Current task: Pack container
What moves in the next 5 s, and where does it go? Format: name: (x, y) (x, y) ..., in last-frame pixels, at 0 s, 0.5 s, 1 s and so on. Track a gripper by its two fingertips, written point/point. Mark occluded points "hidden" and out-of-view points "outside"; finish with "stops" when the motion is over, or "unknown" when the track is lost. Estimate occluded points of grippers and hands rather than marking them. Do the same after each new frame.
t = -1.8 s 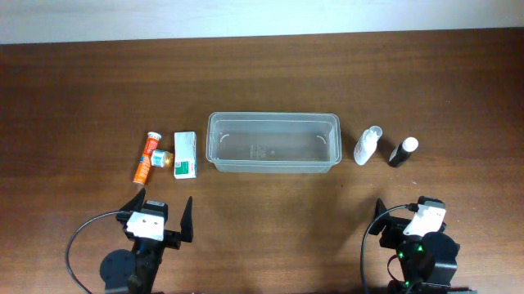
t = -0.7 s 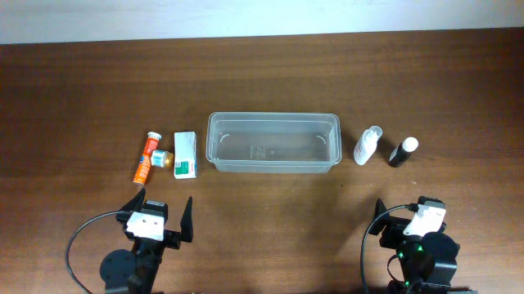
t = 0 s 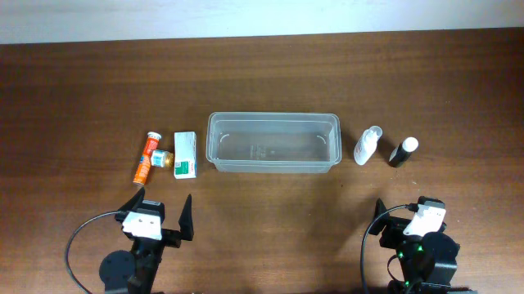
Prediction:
orange tube: (147, 158) (147, 158) (147, 158) (147, 158) (143, 158) (139, 158) (139, 158) hidden hidden (301, 140) hidden
robot's left gripper: (145, 190)/(188, 197) (114, 169)/(160, 164) (109, 143)/(150, 139) (108, 147)/(144, 149) (120, 156)/(152, 160) (131, 158)/(153, 162) (136, 160)/(144, 161) (213, 99)/(219, 106) (296, 129)/(296, 138) (300, 126)/(300, 141) (294, 119)/(300, 153)

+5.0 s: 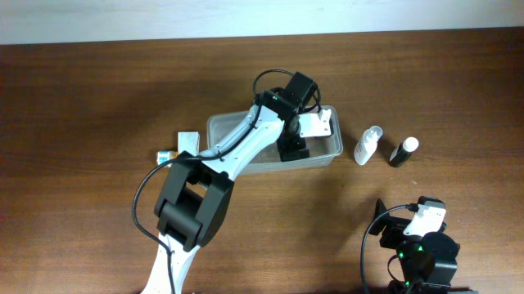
small jar with gold lid: (168, 159) (168, 159) (168, 159) (168, 159) (165, 160) (165, 150) (202, 135) (265, 136) (263, 142) (262, 146) (263, 147)
robot's left gripper: (294, 119)/(300, 153) (233, 97)/(261, 130) (135, 149)/(171, 143) (142, 158)/(174, 153) (149, 159)/(175, 158) (153, 169)/(171, 168) (207, 104)/(228, 109) (260, 135)/(279, 136) (249, 138)/(267, 137) (249, 137)/(276, 133) (189, 123)/(229, 124)

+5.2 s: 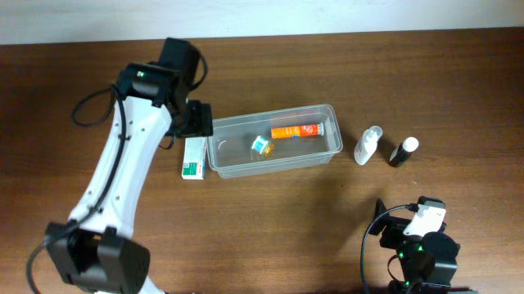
white and green box: (194, 156) (194, 156) (189, 155) (220, 143) (251, 131) (244, 158) stops
robot's left gripper: (156, 135)/(199, 132) (170, 162)/(205, 161) (184, 161)/(196, 161) (184, 115)/(198, 120) (238, 124)/(243, 139) (234, 122)/(238, 158) (187, 90)/(220, 115) (87, 122)/(131, 115) stops
robot's right gripper: (379, 201)/(419, 209) (379, 201)/(419, 209) (379, 201)/(419, 209) (379, 201)/(419, 209) (379, 201)/(419, 209) (379, 201)/(419, 209) (379, 201)/(419, 209) (378, 200)/(418, 207) (382, 173)/(423, 176) (371, 120)/(409, 131) (362, 129)/(380, 134)

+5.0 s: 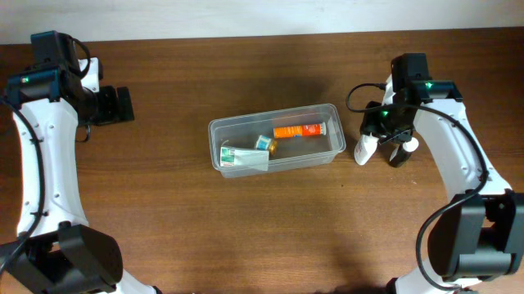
white bottle with clear cap: (368, 145) (366, 147) (333, 116) (322, 140) stops
dark bottle with white cap: (403, 152) (403, 152) (403, 152) hidden hidden hidden hidden (403, 152) (398, 141) (385, 133) (338, 135)
robot's right gripper: (362, 129)/(380, 134) (368, 134)/(374, 135) (338, 102)/(343, 102) (320, 134)/(325, 134) (322, 130)/(331, 131) (331, 109)/(365, 112) (402, 139)/(426, 151) (401, 142)/(419, 153) (403, 150)/(408, 153) (386, 116)/(393, 118) (309, 118)/(316, 117)

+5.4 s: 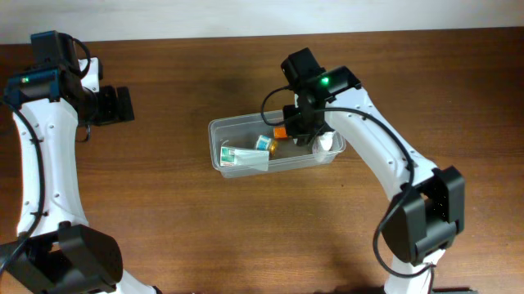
robot's left gripper: (86, 122)/(130, 114) (86, 122)/(130, 114) (86, 122)/(130, 114) (86, 122)/(130, 114) (86, 122)/(130, 114) (86, 122)/(130, 114) (86, 122)/(130, 114) (86, 122)/(130, 114) (86, 122)/(130, 114) (85, 122)/(129, 114) (123, 87)/(173, 95)
robot's right gripper: (297, 130)/(304, 129) (296, 139)/(302, 139) (292, 125)/(318, 124) (400, 94)/(440, 109) (384, 103)/(431, 113) (410, 135)/(469, 136) (385, 184)/(433, 182) (368, 205)/(411, 203) (364, 209)/(405, 206) stops

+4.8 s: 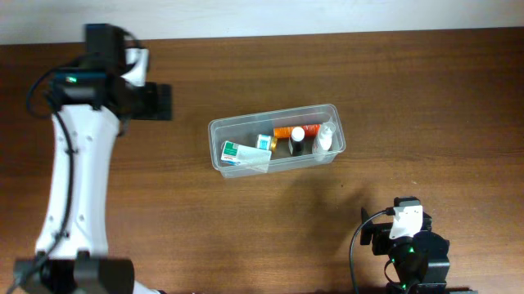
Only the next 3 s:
robot's left gripper: (119, 107)/(165, 108) (99, 109)/(153, 112) (129, 185)/(175, 188) (141, 199)/(184, 202) stops

